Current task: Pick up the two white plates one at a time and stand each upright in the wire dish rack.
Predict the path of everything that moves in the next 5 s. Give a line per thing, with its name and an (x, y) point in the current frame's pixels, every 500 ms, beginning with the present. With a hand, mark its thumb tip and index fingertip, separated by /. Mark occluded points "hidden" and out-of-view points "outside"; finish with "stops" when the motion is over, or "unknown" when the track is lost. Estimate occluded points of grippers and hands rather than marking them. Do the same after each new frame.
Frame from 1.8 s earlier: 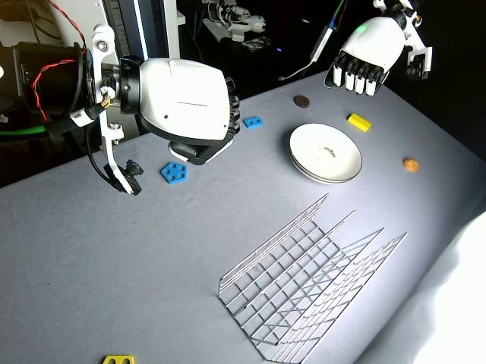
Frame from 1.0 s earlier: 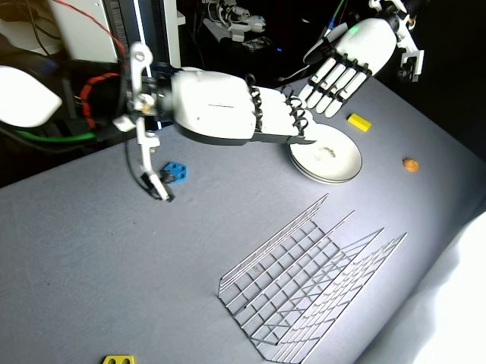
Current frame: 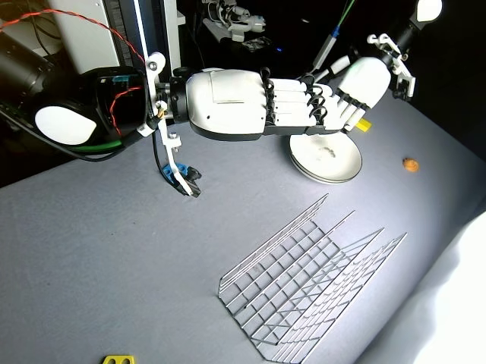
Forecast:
white plate with dark rim: (326, 152) (326, 152) (325, 152) (325, 152) (321, 154) (316, 155) stops
left robot hand: (260, 99)/(339, 102) (266, 99)/(342, 97) (272, 113)/(340, 111) (277, 128)/(339, 124) (282, 137)/(341, 130) (281, 141)/(344, 126) (267, 161)/(338, 135) (268, 167)/(336, 138) (274, 168)/(332, 143) (280, 170)/(327, 151) (285, 169)/(316, 154)
right robot hand: (308, 84)/(320, 121) (321, 91)/(323, 139) (321, 94)/(323, 140) (321, 97)/(323, 142) (311, 100)/(316, 147) (296, 103)/(305, 153) stops

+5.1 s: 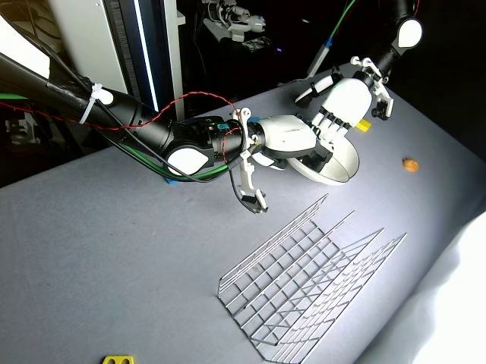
white plate with dark rim: (315, 155) (315, 154) (315, 148) (314, 140) (323, 118) (320, 113) (322, 123) (326, 141) (331, 165) (332, 198) (331, 221)
left robot hand: (286, 168)/(313, 153) (286, 166)/(312, 152) (290, 158)/(314, 145) (296, 145)/(318, 135) (307, 118)/(332, 113) (307, 109)/(333, 108) (309, 112)/(339, 113) (314, 126)/(347, 126) (319, 146)/(355, 146) (321, 174)/(357, 176) (322, 192)/(358, 201)
right robot hand: (295, 103)/(305, 152) (304, 95)/(310, 143) (318, 86)/(326, 133) (335, 76)/(349, 123) (345, 74)/(359, 122) (350, 73)/(365, 127) (344, 76)/(356, 129) (334, 82)/(345, 132) (326, 87)/(337, 134) (322, 91)/(333, 137) (322, 94)/(332, 138)

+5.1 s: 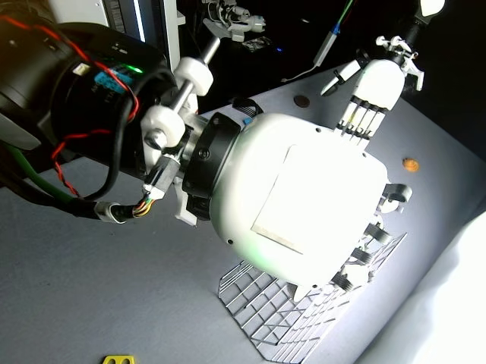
white plate with dark rim: (330, 225) (329, 242) (326, 254) (322, 262) (318, 270) (314, 276) (310, 282) (304, 289) stops
left robot hand: (322, 196)/(358, 206) (321, 210)/(357, 226) (321, 220)/(355, 240) (322, 227)/(351, 250) (321, 233)/(347, 258) (320, 239)/(341, 264) (317, 245)/(337, 271) (312, 253)/(332, 280) (316, 252)/(338, 284) (328, 247)/(358, 298) (341, 243)/(386, 302)

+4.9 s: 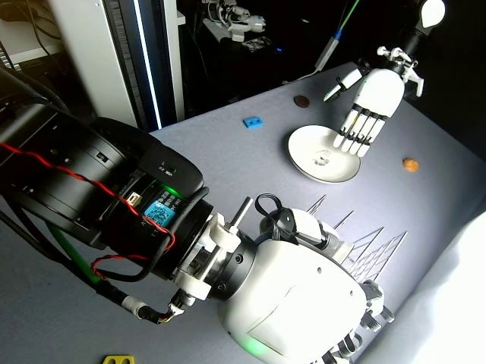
white plate with dark rim: (324, 154) (324, 154) (328, 154) (334, 153) (337, 153) (337, 153) (337, 153) (336, 153) (335, 154) (333, 155) (328, 160)
left robot hand: (336, 250)/(372, 305) (364, 212)/(442, 288) (354, 162)/(461, 206) (330, 142)/(434, 152) (313, 133)/(408, 119) (305, 139)/(382, 118) (301, 150)/(369, 130) (301, 162)/(367, 145) (303, 165)/(358, 151) (307, 163)/(342, 153) (306, 164)/(328, 158)

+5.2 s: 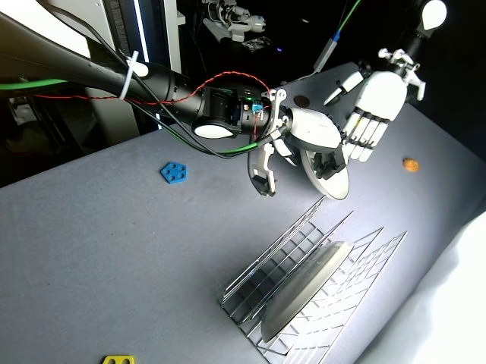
white plate with dark rim: (324, 164) (317, 151) (316, 124) (315, 117) (316, 134) (322, 150) (327, 165) (329, 183) (327, 198) (325, 212) (324, 219)
left robot hand: (301, 166)/(324, 162) (298, 152)/(325, 149) (300, 120)/(331, 124) (301, 112)/(332, 114) (304, 122)/(336, 124) (310, 135)/(343, 138) (316, 147)/(350, 152) (319, 163)/(354, 169) (319, 174)/(354, 183) (318, 186)/(353, 196) (318, 193)/(351, 207)
right robot hand: (324, 105)/(339, 148) (341, 100)/(358, 148) (349, 90)/(362, 143) (349, 90)/(362, 143) (350, 88)/(363, 142) (351, 88)/(364, 141) (350, 88)/(363, 141) (346, 90)/(360, 142) (341, 92)/(356, 141) (336, 94)/(352, 141) (336, 94)/(352, 141)

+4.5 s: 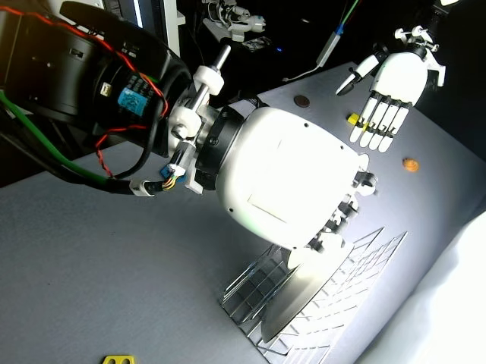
white plate with dark rim: (306, 291) (306, 291) (306, 291) (307, 293) (308, 296) (309, 307) (312, 310) (310, 316) stops
white plate with dark rim: (325, 212) (324, 219) (323, 226) (320, 231) (316, 234) (311, 241) (310, 242) (310, 242) (310, 242) (310, 242) hidden
left robot hand: (318, 186)/(353, 196) (318, 193)/(351, 207) (318, 200)/(349, 217) (315, 204)/(345, 221) (312, 206)/(339, 222) (309, 215)/(335, 231) (308, 216)/(333, 234) (313, 207)/(355, 242) (317, 201)/(365, 245) (327, 192)/(383, 245) (324, 193)/(391, 252)
right robot hand: (336, 94)/(352, 141) (336, 94)/(352, 141) (336, 95)/(352, 142) (335, 95)/(351, 142) (335, 95)/(350, 142) (333, 96)/(349, 143) (332, 96)/(345, 143) (332, 96)/(345, 143) (331, 96)/(345, 143) (330, 95)/(343, 142) (327, 93)/(338, 140)

